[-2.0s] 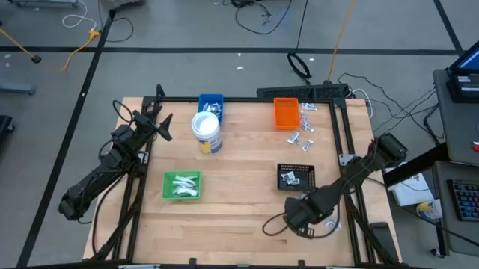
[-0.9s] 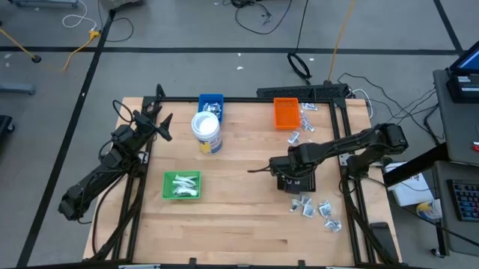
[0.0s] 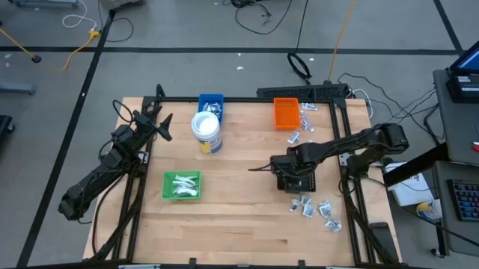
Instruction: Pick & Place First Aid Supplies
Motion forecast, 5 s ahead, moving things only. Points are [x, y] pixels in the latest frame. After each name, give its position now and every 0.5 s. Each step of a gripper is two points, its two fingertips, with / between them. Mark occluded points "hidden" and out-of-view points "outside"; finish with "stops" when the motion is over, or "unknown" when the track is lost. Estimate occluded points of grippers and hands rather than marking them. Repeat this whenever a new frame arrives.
robot's right gripper: [286, 176]/[286, 170] [290, 183]/[286, 174] [295, 198]/[290, 191] [299, 208]/[294, 202] [296, 210]/[291, 204] [295, 207]/[294, 206] [301, 202]/[301, 202] [302, 186]/[302, 185] [300, 173]/[300, 173] [298, 176]/[298, 175] [298, 179]/[299, 171]

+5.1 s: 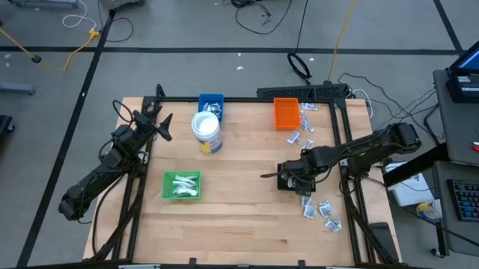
robot's right gripper: [299, 178]/[300, 170] [302, 176]/[305, 170] [307, 194]/[311, 188] [313, 209]/[317, 203] [306, 212]/[310, 206] [303, 218]/[306, 212] [303, 218]/[303, 218] [309, 217]/[309, 217] [308, 213]/[308, 213] [298, 189]/[298, 189] [292, 177]/[292, 176]

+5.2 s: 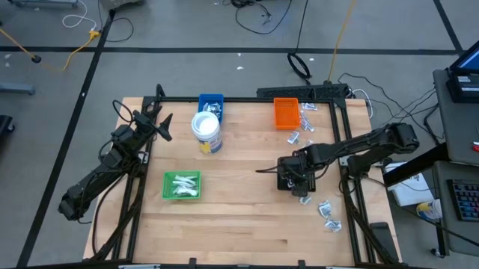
robot's right gripper: [290, 179]/[290, 178] [291, 176]/[291, 174] [299, 180]/[298, 171] [303, 195]/[297, 188] [307, 206]/[301, 199] [306, 202]/[302, 196] [302, 200]/[300, 196] [303, 203]/[303, 203] [305, 210]/[305, 210] [298, 186]/[298, 185] [293, 179]/[293, 178]

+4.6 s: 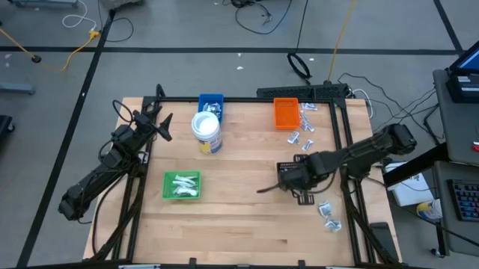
robot's right gripper: [297, 182]/[297, 182] [293, 179]/[293, 179] [292, 178]/[292, 178] [293, 182]/[293, 172] [291, 180]/[296, 174] [303, 198]/[309, 193] [316, 208]/[323, 204] [318, 213]/[325, 208] [317, 213]/[321, 210] [316, 216]/[316, 216] [316, 220]/[316, 220]

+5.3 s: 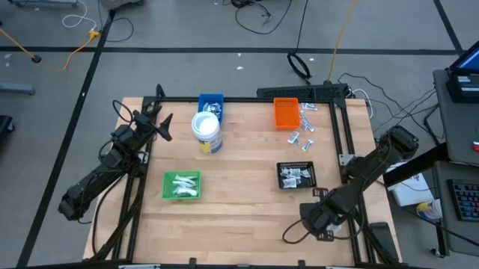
robot's right gripper: [315, 218]/[315, 218] [303, 197]/[303, 197] [297, 179]/[297, 179] [290, 178]/[290, 178] [288, 178]/[287, 175] [287, 183]/[287, 175] [304, 198]/[303, 190] [316, 203]/[315, 195] [321, 204]/[320, 197] [317, 207]/[315, 200] [315, 207]/[315, 206]

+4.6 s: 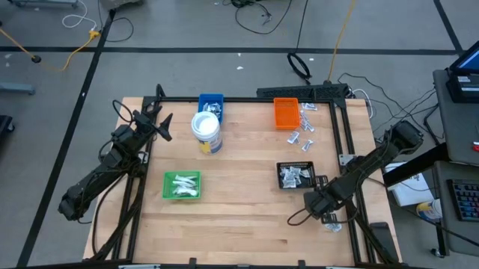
robot's right gripper: [316, 207]/[315, 200] [314, 208]/[314, 207] [314, 210]/[314, 209] [302, 191]/[302, 190] [301, 171]/[301, 171] [299, 170]/[299, 168] [298, 171]/[299, 163] [299, 174]/[304, 169] [310, 198]/[315, 192] [328, 216]/[332, 210] [335, 223]/[338, 216]

